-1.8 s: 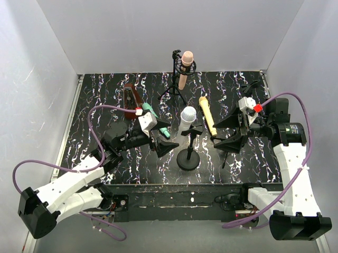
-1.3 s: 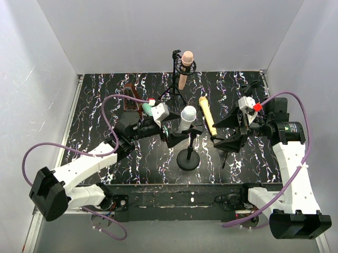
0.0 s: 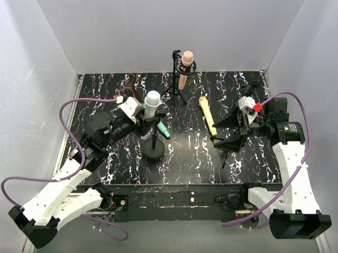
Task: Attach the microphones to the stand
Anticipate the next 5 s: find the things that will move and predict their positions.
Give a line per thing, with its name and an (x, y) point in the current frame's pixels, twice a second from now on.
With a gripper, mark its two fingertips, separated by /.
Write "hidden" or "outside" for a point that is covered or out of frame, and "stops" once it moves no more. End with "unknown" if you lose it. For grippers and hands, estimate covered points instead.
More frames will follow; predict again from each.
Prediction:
white microphone: (149, 112) (116, 94) (96, 85) (97, 89) stops
black round-base microphone stand: (154, 140) (124, 122) (108, 110) (111, 110) stops
robot's left gripper: (152, 111)/(158, 117) (118, 91)/(126, 94) (93, 81)/(102, 82) (94, 89)/(102, 89) (84, 91)/(105, 90) (87, 97)/(109, 95) (91, 108)/(113, 106) (102, 118)/(123, 123) (126, 121)/(140, 130) (138, 123)/(149, 131) (140, 127)/(151, 133)
robot's right gripper: (213, 144)/(212, 126) (214, 144)/(212, 126) (214, 145)/(212, 126) (214, 145)/(212, 127) (214, 145)/(212, 127) (214, 144)/(213, 126) (216, 147)/(217, 128) (221, 148)/(226, 129) (224, 143)/(230, 126) (228, 130)/(236, 115) (233, 125)/(243, 111)

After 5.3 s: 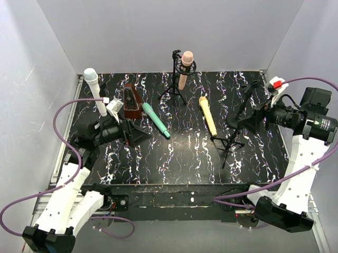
black round-base microphone stand: (241, 106) (241, 106) (241, 106) (241, 106) (241, 106) (241, 106) (241, 106) (241, 106) (240, 106) (236, 101) (219, 105)
robot's right gripper: (238, 121)/(251, 110) (242, 119)/(256, 110) (244, 119)/(259, 111) (248, 120)/(262, 109) (255, 96)/(269, 95) (258, 81)/(268, 90) (251, 77)/(258, 85) (252, 75)/(257, 83) (252, 77)/(255, 81) (247, 70)/(250, 74) (229, 72)/(232, 74)

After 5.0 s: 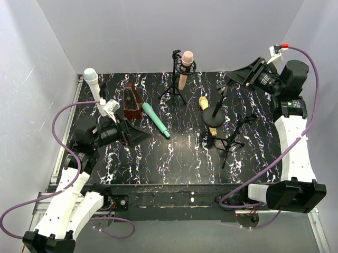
black round-base microphone stand: (218, 105) (202, 123) (194, 135) (192, 140) (191, 143) (191, 143) (191, 143) (191, 143) (191, 143) (191, 143) (188, 143)
robot's left gripper: (142, 129)/(151, 134) (141, 129)/(151, 134) (141, 129)/(151, 133) (142, 127)/(151, 132) (156, 133)/(165, 140) (174, 134)/(187, 146) (177, 122)/(194, 132) (184, 122)/(203, 132) (186, 119)/(204, 128) (197, 120)/(201, 122) (189, 120)/(192, 122)
robot's right gripper: (227, 73)/(230, 76) (207, 93)/(209, 95) (198, 104)/(200, 106) (194, 114)/(196, 114) (194, 116)/(200, 114) (209, 115)/(213, 107) (214, 115)/(218, 106) (216, 114)/(221, 105) stops

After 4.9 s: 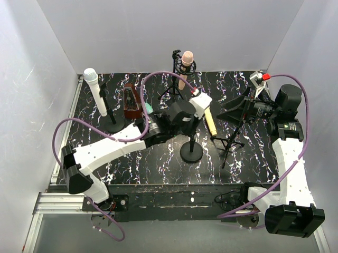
black round-base microphone stand: (192, 143) (161, 139) (162, 146) (163, 151) stops
robot's left gripper: (194, 121)/(197, 123) (167, 118)/(169, 120) (164, 132)/(166, 134) (162, 126)/(173, 136) (143, 118)/(161, 130) (132, 126)/(151, 135) (130, 126)/(150, 135) (129, 129)/(148, 138) (127, 131)/(146, 139) stops
robot's right gripper: (217, 115)/(221, 106) (217, 115)/(221, 106) (217, 115)/(221, 106) (217, 116)/(221, 106) (217, 111)/(223, 101) (203, 115)/(211, 103) (194, 120)/(205, 109) (195, 118)/(209, 111) (200, 128)/(213, 123) (204, 129)/(213, 127) (203, 130)/(209, 129)

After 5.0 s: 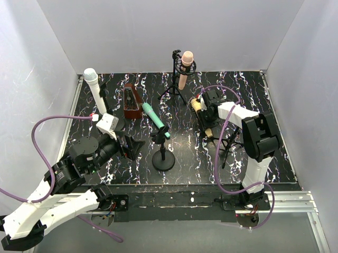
yellow microphone: (201, 117) (195, 117) (191, 128) (188, 130) (186, 129) (183, 125) (180, 128) (177, 130) (178, 132) (179, 133) (179, 135)
robot's left gripper: (126, 132)/(145, 140) (126, 132)/(145, 140) (129, 132)/(147, 141) (133, 133)/(150, 143) (142, 135)/(156, 149) (145, 141)/(157, 158) (145, 144)/(156, 163) (149, 143)/(159, 163) stops
robot's right gripper: (203, 130)/(209, 129) (199, 131)/(204, 129) (198, 143)/(201, 141) (198, 144)/(200, 141) (198, 147)/(199, 143) (196, 142)/(196, 137) (194, 145)/(193, 139) (193, 146)/(191, 140) (193, 147)/(192, 141) (194, 149)/(192, 142) (195, 150)/(193, 144)

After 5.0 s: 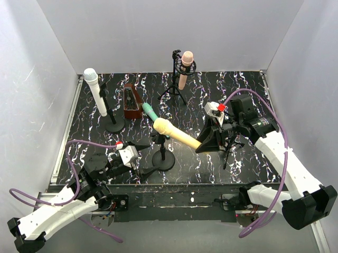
yellow microphone: (179, 135) (178, 133) (173, 125) (169, 118) (167, 116) (165, 122) (165, 129) (161, 126) stops
robot's left gripper: (150, 145)/(160, 166) (154, 144)/(163, 164) (144, 136)/(158, 153) (151, 129)/(166, 145) (154, 129)/(165, 140) (159, 133)/(163, 137) (157, 131)/(166, 141) (151, 130)/(165, 145) (141, 132)/(157, 147) (140, 136)/(155, 151) (143, 137)/(158, 151)
robot's right gripper: (195, 150)/(193, 144) (194, 149)/(191, 143) (188, 140)/(186, 133) (183, 130)/(181, 123) (180, 128)/(178, 122) (177, 132)/(175, 126) (175, 138)/(172, 131) (178, 143)/(171, 127) (180, 141)/(175, 124) (191, 150)/(186, 132) (201, 159)/(197, 140)

